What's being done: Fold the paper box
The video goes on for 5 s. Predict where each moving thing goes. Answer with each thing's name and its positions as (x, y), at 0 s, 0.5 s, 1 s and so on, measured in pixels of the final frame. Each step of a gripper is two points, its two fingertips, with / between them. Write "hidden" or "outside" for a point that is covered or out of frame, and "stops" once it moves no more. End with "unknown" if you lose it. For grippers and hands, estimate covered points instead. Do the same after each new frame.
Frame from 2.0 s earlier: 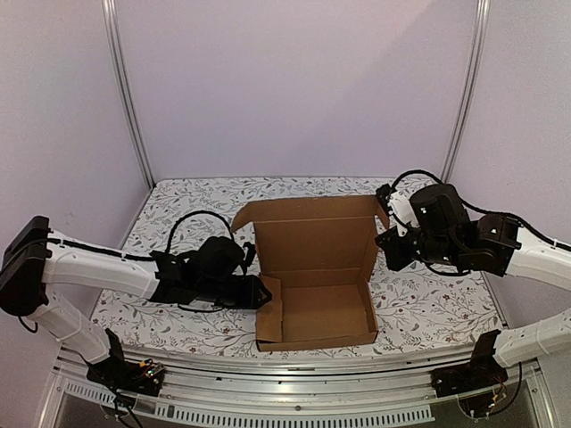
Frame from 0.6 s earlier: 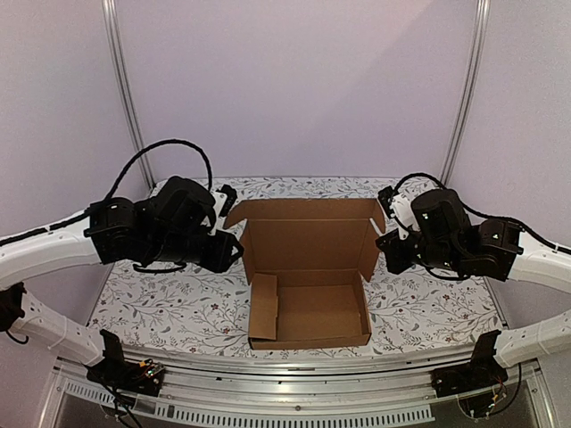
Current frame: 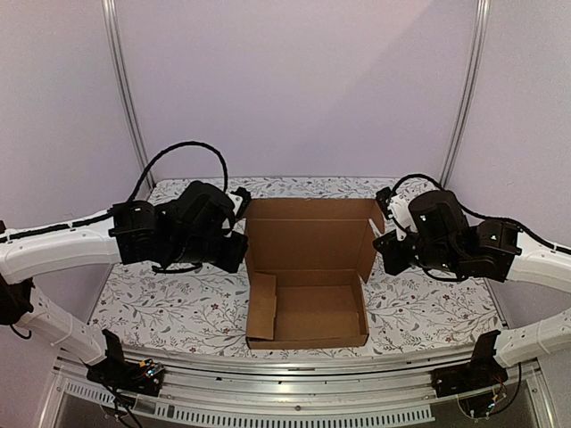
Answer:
brown cardboard box: (309, 271) (308, 270) (304, 272) (305, 285) (307, 299) (305, 300) (307, 300) (310, 292) (308, 274) stops
robot's left gripper: (244, 248)/(246, 249) (249, 248)/(249, 248) (249, 256)/(249, 256) (245, 296)/(245, 296) (245, 314)/(245, 315) (246, 320)/(246, 320) (248, 320)/(248, 320) (251, 323)/(254, 324) (245, 321)/(266, 334) (242, 261)/(257, 270) (264, 249)/(273, 251)
robot's right gripper: (374, 244)/(374, 244) (365, 247)/(365, 247) (360, 252)/(360, 252) (362, 289)/(362, 289) (353, 314)/(369, 309) (345, 324)/(381, 307) (359, 247)/(400, 233) (301, 253)/(343, 239) (300, 283)/(339, 271) (303, 296)/(333, 285) (310, 289)/(329, 281)

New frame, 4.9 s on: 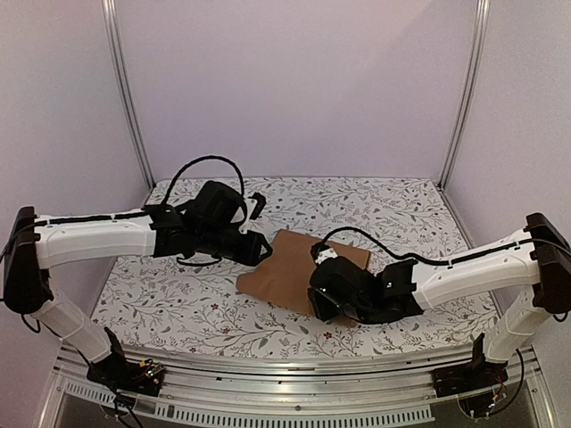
brown cardboard box: (309, 278) (309, 278) (309, 278) (309, 278) (309, 278) (307, 277) (299, 274) (298, 282) (301, 288) (304, 291) (306, 291)
robot's left gripper: (259, 248)/(270, 251) (268, 257)/(275, 258) (270, 257)/(277, 259) (256, 252)/(275, 255) (242, 247)/(269, 245) (254, 260)/(276, 254) (255, 267)/(274, 260) (246, 280)/(263, 269) (248, 291)/(260, 273) (257, 296)/(263, 277) (259, 294)/(262, 279)
robot's right gripper: (310, 294)/(329, 286) (327, 267)/(341, 262) (348, 287)/(350, 286) (350, 267)/(369, 263) (351, 265)/(384, 265) (345, 274)/(368, 282) (349, 270)/(351, 272) (350, 272)/(350, 272) (354, 274)/(354, 274) (356, 276)/(356, 276) (357, 277)/(357, 277)

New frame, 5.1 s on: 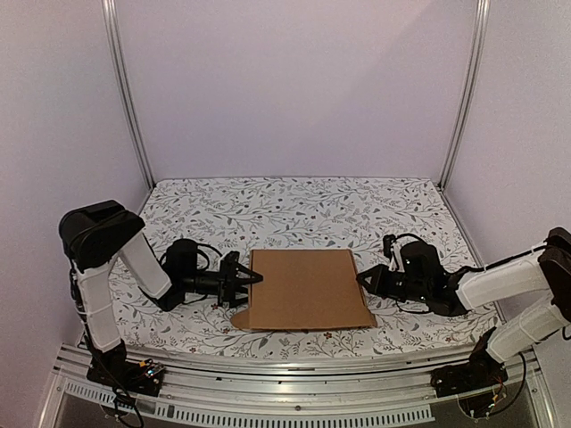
brown cardboard box: (306, 291) (301, 286) (294, 286) (285, 293) (284, 295) (282, 299) (280, 309) (281, 324) (280, 327) (278, 325) (281, 294)
robot's left gripper: (258, 293)/(261, 278) (250, 282)/(253, 266) (242, 274)/(241, 260) (233, 273)/(228, 260) (231, 275)/(226, 262) (232, 277)/(227, 265) (230, 280)/(222, 270) (232, 290)/(225, 281) (234, 291)/(227, 282) (237, 282)/(232, 267) (186, 226)/(205, 219)
robot's right gripper: (357, 278)/(359, 279) (364, 241)/(383, 235) (389, 271)/(397, 225) (389, 308)/(394, 248) (373, 308)/(367, 277) (356, 307)/(350, 279) (360, 320)/(358, 292) (359, 327)/(357, 308) (353, 335)/(350, 325) (349, 336)/(347, 321) (337, 322)/(341, 293)

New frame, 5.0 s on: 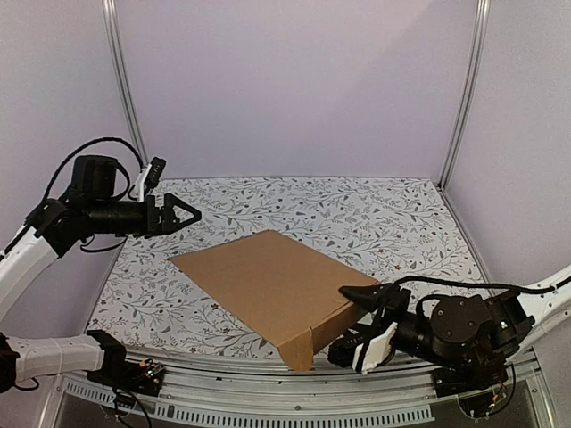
brown cardboard box: (281, 292) (286, 260) (291, 260) (291, 262) (291, 263) (293, 260) (296, 262) (300, 271) (301, 271) (301, 272) (303, 278)
robot's left gripper: (180, 222)/(200, 215) (153, 220)/(178, 219) (181, 241)/(196, 244) (192, 237)/(199, 239) (202, 227)/(203, 227) (205, 219)/(205, 219) (217, 227)/(217, 227) (219, 240)/(219, 240) (220, 237)/(220, 237) (224, 238)/(224, 238) (228, 245)/(228, 245)
robot's right gripper: (335, 321)/(340, 291) (336, 300)/(343, 271) (350, 305)/(352, 280) (354, 306)/(354, 282) (354, 307)/(354, 284) (352, 307)/(354, 280) (353, 306)/(357, 277) (357, 312)/(361, 285) (356, 313)/(361, 287) (356, 312)/(362, 288) (351, 316)/(358, 292)

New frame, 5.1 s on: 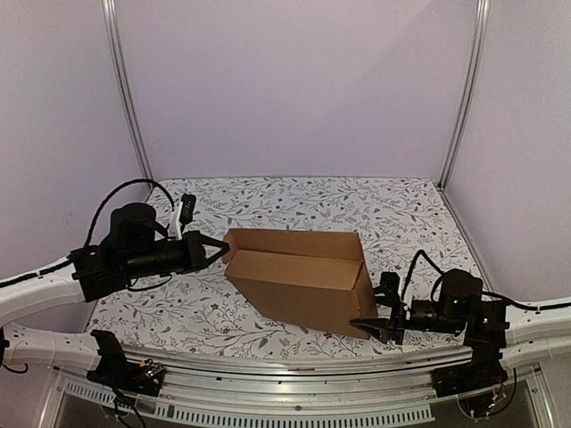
brown cardboard box: (303, 280) (307, 286) (310, 285) (318, 280) (327, 273) (329, 279) (326, 282) (321, 282) (317, 281) stops
robot's left gripper: (229, 249)/(229, 249) (235, 259)/(235, 259) (237, 264)/(237, 264) (248, 279)/(248, 279) (252, 285)/(252, 285) (251, 284)/(251, 284) (251, 283)/(251, 283) (250, 275)/(250, 275) (249, 267)/(249, 267) stops
robot's right gripper: (352, 318)/(359, 294) (354, 321)/(362, 298) (355, 322)/(363, 299) (364, 292)/(387, 263) (373, 296)/(396, 269) (397, 270)/(420, 245) (401, 268)/(407, 262) (392, 279)/(392, 279) (376, 300)/(376, 300) (375, 290)/(387, 286) (389, 268)/(422, 257)

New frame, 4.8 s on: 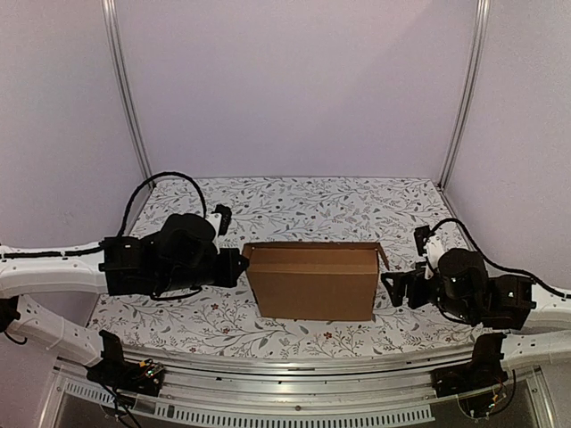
brown cardboard box: (314, 280) (319, 278) (320, 277) (322, 279) (321, 276) (320, 275) (317, 275) (315, 275) (318, 275) (323, 275) (326, 274)
robot's left gripper: (247, 264)/(247, 264) (248, 265)/(248, 265) (248, 265)/(248, 265) (250, 264)/(250, 264) (250, 264)/(250, 264) (250, 261)/(250, 261) (251, 257)/(251, 257) (252, 257)/(252, 257) (254, 256)/(254, 256) (258, 257)/(258, 257) (260, 258)/(260, 258)
robot's right gripper: (382, 276)/(415, 266) (387, 268)/(417, 250) (398, 283)/(428, 263) (404, 257)/(423, 244) (379, 253)/(388, 247) (383, 250)/(383, 250) (375, 262)/(375, 262) (378, 260)/(378, 260) (381, 256)/(381, 256) (388, 255)/(388, 255) (391, 251)/(391, 251)

